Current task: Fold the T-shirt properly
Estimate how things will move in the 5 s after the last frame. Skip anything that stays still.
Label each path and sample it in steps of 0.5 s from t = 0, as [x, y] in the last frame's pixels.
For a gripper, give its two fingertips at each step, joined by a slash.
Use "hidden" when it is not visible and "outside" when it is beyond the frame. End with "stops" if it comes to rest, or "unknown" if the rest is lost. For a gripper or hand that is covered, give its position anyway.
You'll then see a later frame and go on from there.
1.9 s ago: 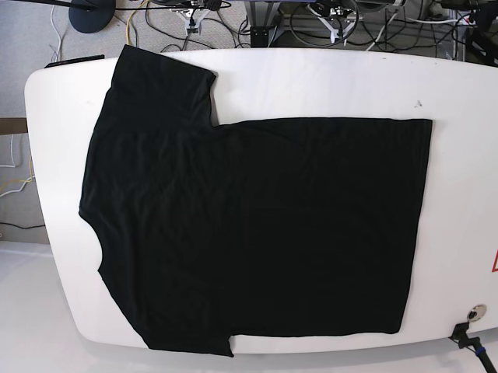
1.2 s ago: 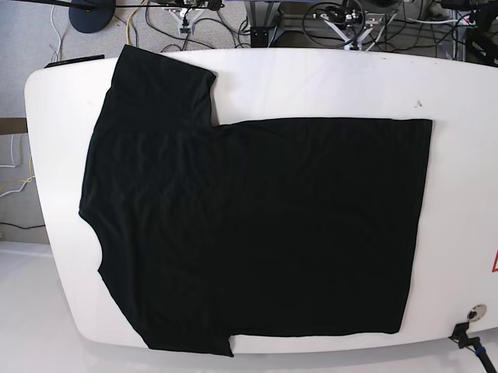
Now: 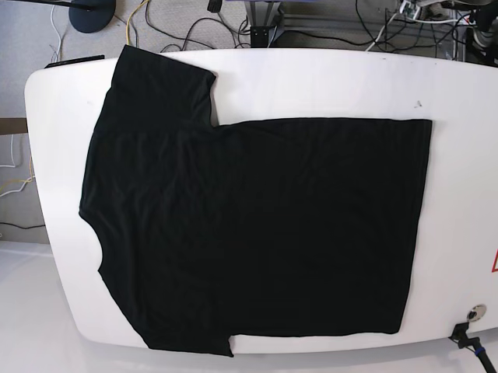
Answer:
robot's left gripper: [403, 7]/[402, 7] [397, 34]/[396, 33] [403, 36]/[396, 33] [419, 54]/[402, 46] [443, 116]/[426, 111] [449, 122]/[432, 118] [449, 122]/[432, 118] [449, 122]/[432, 117] [457, 115]/[443, 115] [435, 129]/[421, 128] [424, 140]/[418, 140]
robot's right gripper: outside [125, 21]/[124, 21] [127, 15]/[127, 16] [113, 39]/[100, 40] [107, 95]/[97, 92] [109, 78]/[102, 73] [126, 76]/[120, 72] [135, 71]/[130, 67] [135, 67]/[134, 67] [141, 70]/[140, 69] [142, 70]/[141, 69]

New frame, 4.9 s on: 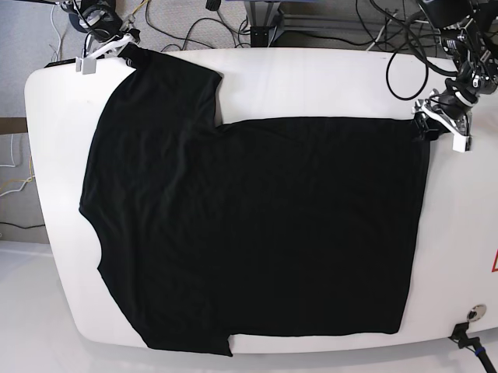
black T-shirt: [239, 215] [239, 214] [245, 203] [251, 192] [255, 191] [258, 207] [258, 213] [259, 216] stops
robot's left gripper: [427, 141]/[415, 142] [422, 135]/[422, 135] [422, 82]/[422, 82] [428, 116]/[428, 116] [425, 154]/[425, 154] [433, 190]/[432, 190] [435, 198]/[435, 198] [443, 197]/[443, 197] [454, 198]/[445, 199] [484, 209]/[463, 208] [449, 177]/[427, 168]
robot's right gripper: [142, 70]/[141, 69] [141, 69]/[140, 69] [138, 34]/[137, 33] [129, 67]/[128, 67] [121, 151]/[120, 151] [125, 193]/[124, 193] [130, 223]/[129, 223] [148, 238]/[147, 238] [148, 235]/[143, 233] [132, 214]/[97, 219] [112, 153]/[75, 162]

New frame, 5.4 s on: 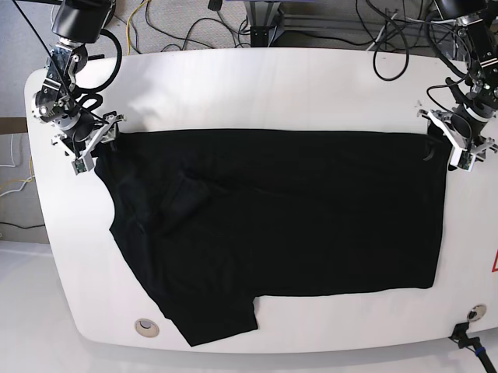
black T-shirt: [262, 219] [265, 218] [268, 216] [270, 210] [268, 185] [266, 160] [267, 155] stops
robot's left gripper: [449, 172]/[427, 163] [454, 154]/[434, 149] [446, 153]/[427, 149] [436, 137]/[435, 137] [435, 98]/[433, 98] [430, 79]/[429, 79] [441, 82]/[429, 76] [468, 126]/[455, 119] [482, 207]/[468, 204] [454, 232]/[442, 231] [450, 230]/[439, 230]
robot's right gripper: [118, 152]/[95, 157] [114, 155]/[111, 155] [120, 153]/[117, 153] [121, 137]/[119, 138] [117, 82]/[115, 82] [118, 73]/[115, 74] [120, 75]/[108, 78] [105, 96]/[81, 104] [121, 183]/[97, 191] [158, 253]/[136, 257] [173, 250]/[153, 251]

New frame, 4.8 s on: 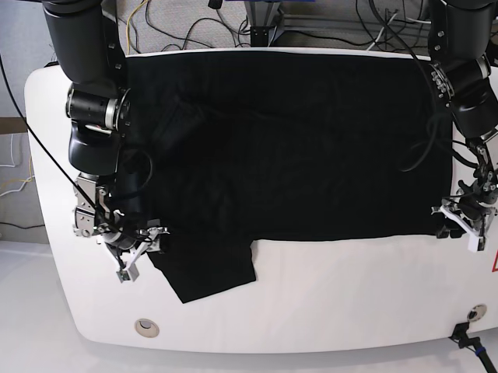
black T-shirt: [268, 155] [268, 155] [268, 155] [268, 155] [269, 155] [269, 155] [270, 155] [264, 158] [260, 144] [261, 124] [262, 117]
robot's left gripper: [453, 242]/[441, 242] [461, 214]/[450, 216] [446, 217]/[435, 219] [436, 220]/[432, 221] [435, 220]/[434, 220] [436, 217]/[435, 217] [436, 217]/[436, 217] [439, 227]/[438, 227] [437, 212]/[436, 211] [438, 176]/[437, 176] [464, 174]/[445, 166]
robot's right gripper: [164, 255]/[144, 257] [174, 238]/[153, 240] [172, 238]/[151, 240] [172, 264]/[151, 264] [145, 254]/[123, 253] [163, 251]/[142, 248] [162, 252]/[160, 252] [152, 261]/[150, 261] [132, 231]/[130, 231] [120, 186]/[118, 187] [145, 147]/[117, 159]

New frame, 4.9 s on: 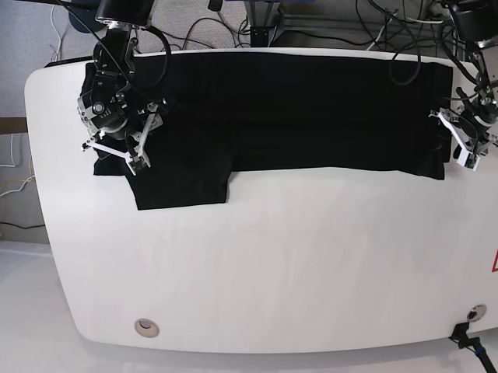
robot's left gripper: [455, 161]/[436, 154] [476, 195]/[455, 189] [468, 179]/[447, 173] [462, 180]/[441, 173] [459, 176]/[439, 169] [449, 181]/[429, 174] [449, 176]/[430, 170] stops
robot's right gripper: [150, 137]/[124, 148] [147, 211]/[119, 221] [158, 205]/[134, 208] [168, 204]/[166, 204] [145, 183]/[143, 183] [183, 139]/[182, 140] [198, 102]/[196, 103] [198, 44]/[198, 46] [189, 57]/[179, 81] [178, 121]/[162, 141] [195, 109]/[180, 129]

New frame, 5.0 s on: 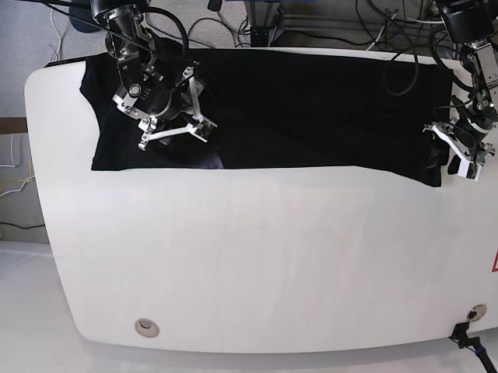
black T-shirt: [265, 110] [277, 101] [277, 101] [277, 101] [280, 102] [279, 99] [279, 99] [279, 99] [277, 102] [271, 116] [264, 138]
robot's left gripper: [450, 176]/[430, 171] [450, 177]/[430, 171] [459, 183]/[439, 178] [453, 192]/[435, 189] [461, 193]/[460, 193] [457, 151]/[457, 151] [493, 135]/[465, 127] [481, 170]/[457, 165] [425, 133]/[425, 133] [414, 136]/[414, 136] [412, 144]/[412, 144]
robot's right gripper: [195, 109]/[180, 129] [235, 77]/[223, 99] [210, 107]/[196, 127] [212, 106]/[198, 126] [213, 107]/[199, 126] [214, 107]/[199, 127] [213, 108]/[198, 128] [201, 155]/[189, 164] [210, 103]/[209, 103] [205, 123]/[204, 124] [183, 152]/[183, 152]

